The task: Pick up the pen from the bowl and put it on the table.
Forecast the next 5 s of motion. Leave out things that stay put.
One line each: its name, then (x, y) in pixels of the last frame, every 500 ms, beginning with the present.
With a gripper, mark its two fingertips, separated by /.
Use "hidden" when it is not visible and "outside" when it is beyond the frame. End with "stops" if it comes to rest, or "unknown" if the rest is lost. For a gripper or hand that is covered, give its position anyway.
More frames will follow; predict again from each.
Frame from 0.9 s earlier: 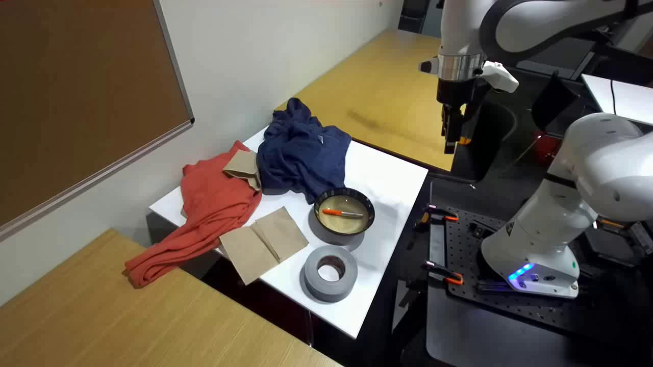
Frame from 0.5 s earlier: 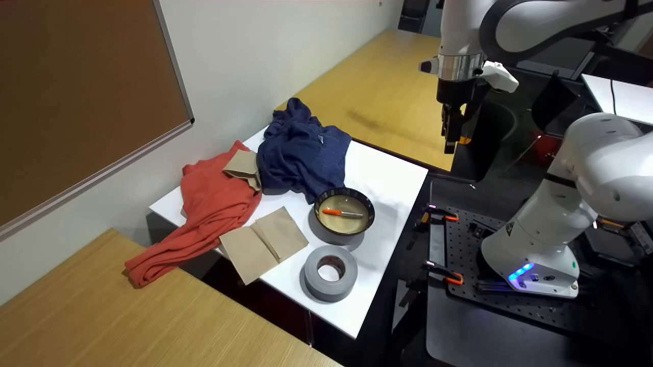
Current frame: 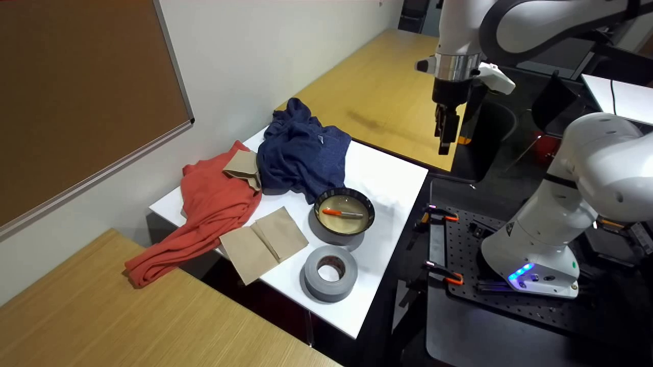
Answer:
gripper: (437, 137)/(442, 153) (403, 141)/(408, 160) (372, 154)/(372, 175) (368, 172)/(367, 194) (367, 174)/(366, 195) (355, 181)/(354, 202) (346, 187)/(344, 208) (345, 192)/(343, 213) (345, 197)/(343, 217) (344, 206)/(343, 218) (341, 209)/(341, 212)

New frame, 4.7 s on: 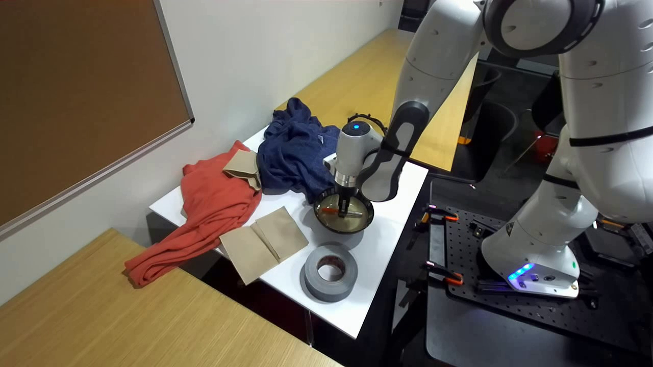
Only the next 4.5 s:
pen with orange cap: (342, 212) (346, 193) (351, 173) (355, 155) (357, 149) (356, 154) (359, 158) (362, 162) (363, 174) (361, 174)
gripper: (342, 209)/(342, 216) (343, 204)/(342, 207) (349, 181)/(348, 184) (355, 152)/(353, 153) (357, 146)/(354, 148) (356, 151)/(353, 153) (357, 154)/(355, 155) (364, 160)/(361, 162) (370, 158)/(362, 162) (376, 148)/(357, 156)

